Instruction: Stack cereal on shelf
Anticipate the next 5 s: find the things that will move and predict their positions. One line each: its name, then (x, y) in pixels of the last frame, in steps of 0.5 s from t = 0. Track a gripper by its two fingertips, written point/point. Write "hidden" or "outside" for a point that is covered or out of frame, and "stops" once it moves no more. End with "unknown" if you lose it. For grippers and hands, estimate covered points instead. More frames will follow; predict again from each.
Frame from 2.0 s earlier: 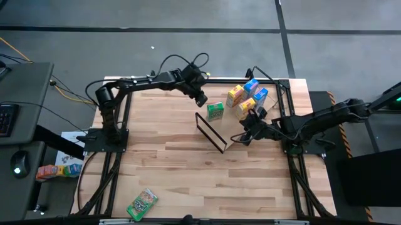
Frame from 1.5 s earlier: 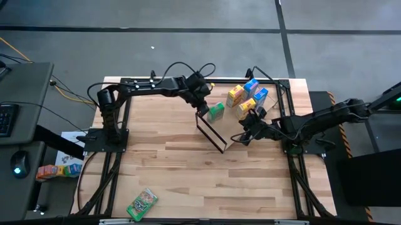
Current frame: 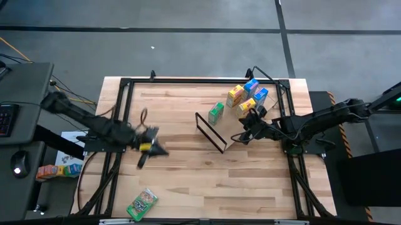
green cereal box: (142, 204) (143, 205) (143, 205) (158, 188) (174, 172) stops
robot's left gripper: (169, 154)/(169, 154) (150, 208)/(150, 208) (146, 199)/(146, 199) (160, 183)/(160, 183) (184, 165)/(184, 165) (168, 173)/(168, 173) (160, 170)/(160, 170) (154, 176)/(154, 176) (150, 176)/(150, 176) (154, 178)/(154, 178) (160, 174)/(160, 174)
robot's right gripper: (238, 120)/(238, 120) (238, 120)/(238, 120) (238, 120)/(238, 120) (238, 120)/(238, 120) (238, 120)/(238, 120) (236, 139)/(236, 139) (231, 162)/(231, 162) (215, 179)/(215, 179) (199, 171)/(199, 171) (187, 169)/(187, 169) (184, 169)/(184, 169)

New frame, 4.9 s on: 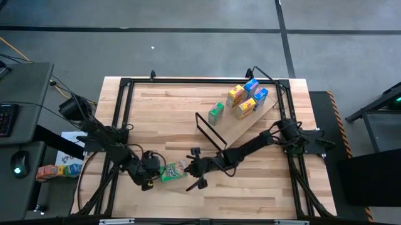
green cereal box: (174, 171) (176, 172) (179, 167) (179, 165) (179, 164) (180, 164) (184, 163) (188, 161) (193, 159) (195, 156) (197, 153)
robot's left gripper: (159, 174)/(159, 174) (164, 177)/(164, 177) (173, 169)/(173, 169) (172, 165)/(172, 165) (168, 167)/(168, 167) (176, 169)/(176, 169) (183, 173)/(183, 173) (190, 176)/(190, 176) (196, 170)/(196, 170) (197, 169)/(197, 169) (188, 166)/(188, 166)
robot's right gripper: (184, 170)/(184, 170) (186, 168)/(186, 168) (186, 167)/(186, 167) (188, 163)/(188, 163) (187, 161)/(187, 161) (186, 163)/(186, 163) (190, 156)/(190, 156) (192, 155)/(192, 155) (197, 154)/(197, 154) (197, 150)/(197, 150) (195, 156)/(195, 153)

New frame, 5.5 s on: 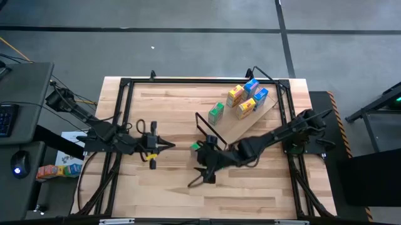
green cereal box: (197, 152) (197, 152) (197, 152) (197, 152) (197, 152) (198, 152) (198, 151) (197, 151) (197, 151) (195, 155) (206, 148)
robot's right gripper: (194, 166)/(195, 151) (194, 156)/(201, 143) (193, 154)/(200, 143) (194, 159)/(201, 148) (193, 160)/(200, 148) (193, 159)/(200, 148) (193, 158)/(199, 147) (195, 156)/(202, 145) (195, 159)/(202, 148) (197, 156)/(200, 151) (200, 165)/(200, 159)

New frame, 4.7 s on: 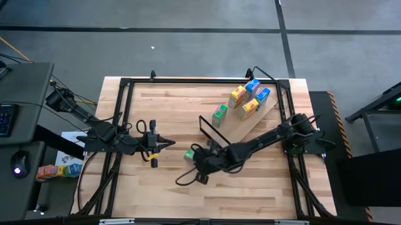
green cereal box: (193, 158) (214, 142) (242, 119) (239, 131) (235, 129) (232, 127) stops
robot's right gripper: (195, 161)/(197, 157) (216, 148)/(216, 141) (243, 124)/(245, 119) (240, 135)/(241, 130) (237, 133)/(238, 128) (234, 130)/(235, 125) (231, 131)/(232, 127) (231, 131)/(232, 125) (231, 128)/(233, 118) (242, 132)/(244, 122) (237, 141)/(237, 140)

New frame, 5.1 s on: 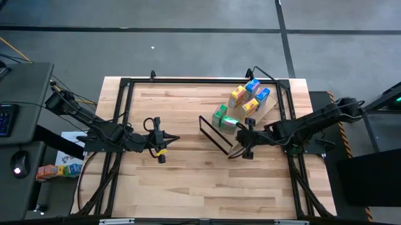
robot's left gripper: (180, 138)/(180, 138) (180, 138)/(180, 138) (180, 138)/(180, 138) (179, 136)/(179, 136) (174, 132)/(174, 132) (176, 131)/(176, 131) (172, 121)/(172, 121) (164, 120)/(164, 120) stops
robot's right gripper: (235, 139)/(235, 138) (233, 131)/(233, 131) (235, 123)/(235, 123) (241, 123)/(241, 123) (247, 116)/(247, 116) (246, 120)/(246, 120) (245, 122)/(245, 122) (242, 128)/(242, 128) (233, 130)/(233, 130) (230, 129)/(230, 129) (229, 129)/(229, 129)

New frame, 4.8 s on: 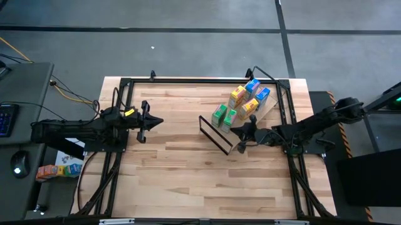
robot's right gripper: (230, 129)/(230, 129) (229, 129)/(229, 129) (230, 131)/(230, 131) (234, 119)/(234, 119) (244, 114)/(244, 114) (259, 116)/(259, 116) (253, 112)/(253, 112) (254, 109)/(254, 109) (259, 107)/(259, 107) stops

